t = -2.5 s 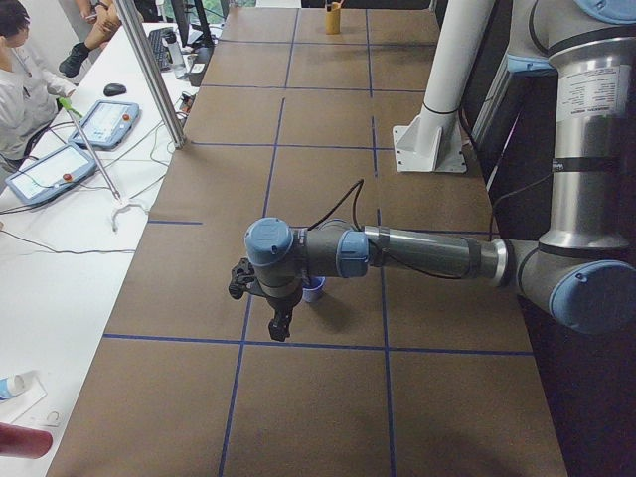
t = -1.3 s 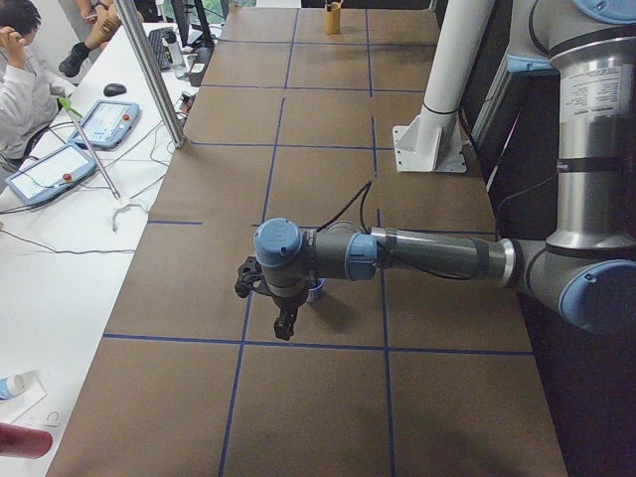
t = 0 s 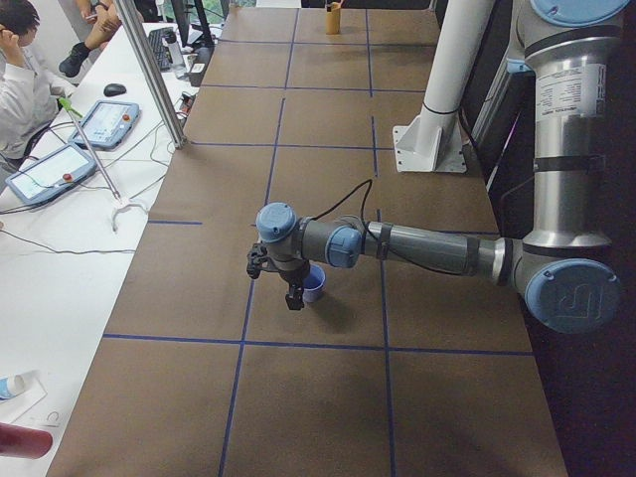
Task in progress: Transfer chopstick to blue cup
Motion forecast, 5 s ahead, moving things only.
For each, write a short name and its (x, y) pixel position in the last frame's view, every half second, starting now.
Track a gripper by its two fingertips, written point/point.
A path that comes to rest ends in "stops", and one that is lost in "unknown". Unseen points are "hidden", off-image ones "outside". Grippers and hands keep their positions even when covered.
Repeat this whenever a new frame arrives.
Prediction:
blue cup: (313, 284) (313, 284) (313, 254) (314, 203) (315, 153) (314, 137) stops
robot's left gripper: (301, 306)/(307, 276) (305, 306)/(309, 279) (304, 295)/(305, 287) (297, 224)/(297, 222) (315, 152)/(315, 151) (317, 136)/(317, 135) (317, 135)/(317, 134) (320, 135)/(320, 135) (321, 135)/(321, 135) (321, 135)/(320, 127) (320, 132)/(318, 113)

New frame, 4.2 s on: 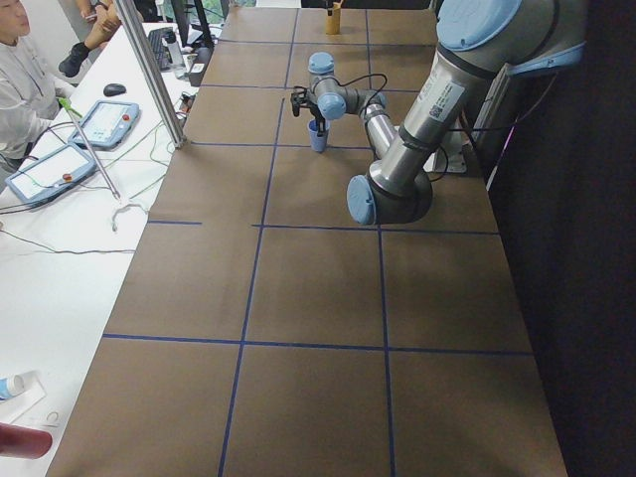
robot's left gripper: (321, 136)/(321, 134) (320, 131)/(319, 118) (321, 138)/(318, 118) (317, 150)/(315, 129) (317, 151)/(315, 129) (318, 150)/(316, 128) (318, 149)/(316, 127) (318, 148)/(316, 126) (319, 146)/(317, 124) (319, 145)/(317, 123) (324, 150)/(322, 127)
robot's right gripper: (332, 16)/(328, 10) (332, 16)/(328, 10) (330, 2)/outside outside outside (349, 0)/outside outside outside outside outside outside

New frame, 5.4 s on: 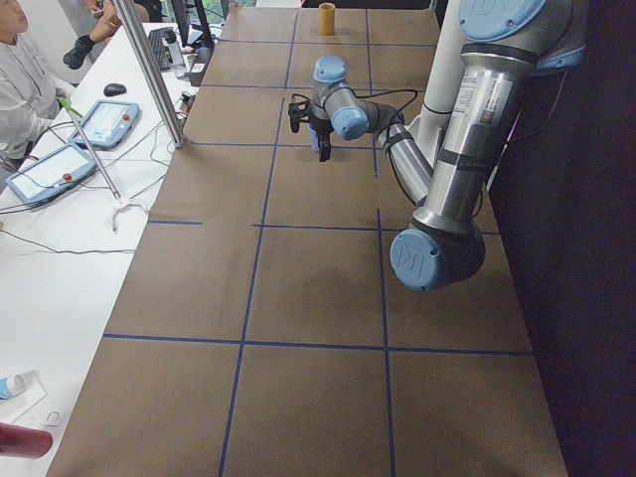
pink chopstick: hidden hidden (313, 68) hidden hidden hidden hidden hidden (329, 121) stops
robot's left gripper: (323, 161)/(320, 138) (318, 175)/(317, 153) (317, 180)/(316, 157) (317, 180)/(316, 158) (317, 181)/(316, 158) (317, 181)/(316, 158) (317, 181)/(316, 159) (318, 196)/(319, 174) (311, 236)/(318, 212) (291, 304)/(305, 275) (286, 327)/(299, 294)
robot's right gripper: outside (319, 18)/(320, 18) (327, 49)/(328, 49) (335, 63)/(337, 63) (336, 80)/(337, 79) (334, 89)/(335, 88) (329, 92)/(335, 89) (308, 65)/(323, 62) (301, 38)/(310, 35) (311, 17)/(313, 11) (327, 6)/outside

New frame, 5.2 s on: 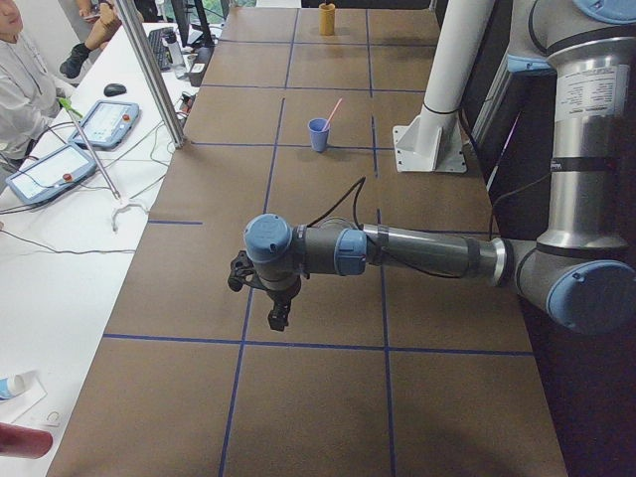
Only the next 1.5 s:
robot's left gripper: (285, 323)/(295, 290) (284, 323)/(293, 289) (293, 330)/(300, 296) (297, 336)/(304, 301)

